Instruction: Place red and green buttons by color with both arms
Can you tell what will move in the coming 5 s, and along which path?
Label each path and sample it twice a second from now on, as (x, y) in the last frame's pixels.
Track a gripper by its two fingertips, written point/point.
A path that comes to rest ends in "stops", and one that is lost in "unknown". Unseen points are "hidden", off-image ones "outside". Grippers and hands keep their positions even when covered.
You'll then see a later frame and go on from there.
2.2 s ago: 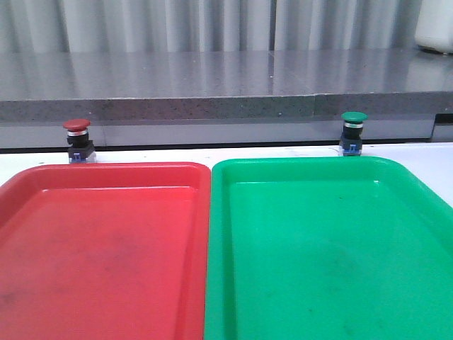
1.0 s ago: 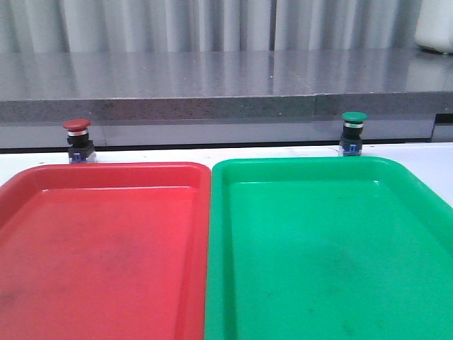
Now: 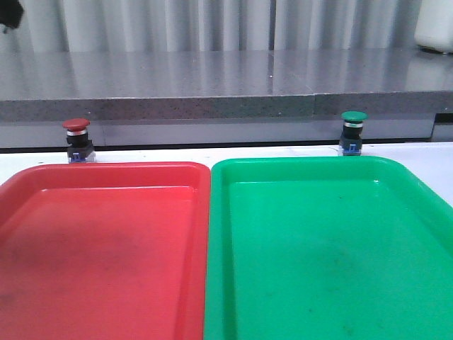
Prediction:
red push button: (80, 142) (80, 142) (81, 140) (34, 49) (54, 157) (72, 203) (80, 217) stops
left gripper: (0, 30)/(14, 28) (32, 117)/(95, 117) (66, 135)/(96, 133) (11, 38)/(52, 33) (32, 142)/(76, 138) (48, 188)/(100, 187) (34, 166)/(96, 164) (5, 110)/(73, 105) outside outside outside

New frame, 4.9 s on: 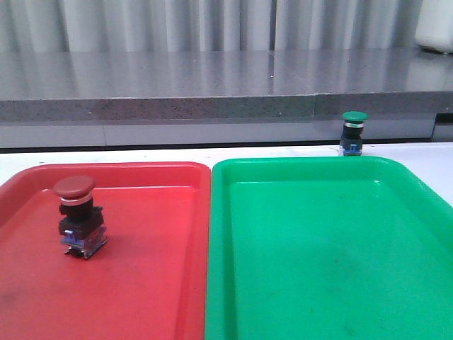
green push button: (352, 134) (352, 134) (352, 134) (352, 130) (361, 106) (376, 117) (375, 185) (370, 200) (369, 206) stops
right gripper: outside (367, 89)/(423, 74) (334, 135)/(383, 121) (336, 142)/(362, 132) (350, 114)/(369, 105) (364, 128)/(387, 117) (362, 201)/(388, 188) (358, 218)/(385, 205) (354, 225)/(392, 206) (393, 183)/(420, 163) (449, 122)/(452, 106)

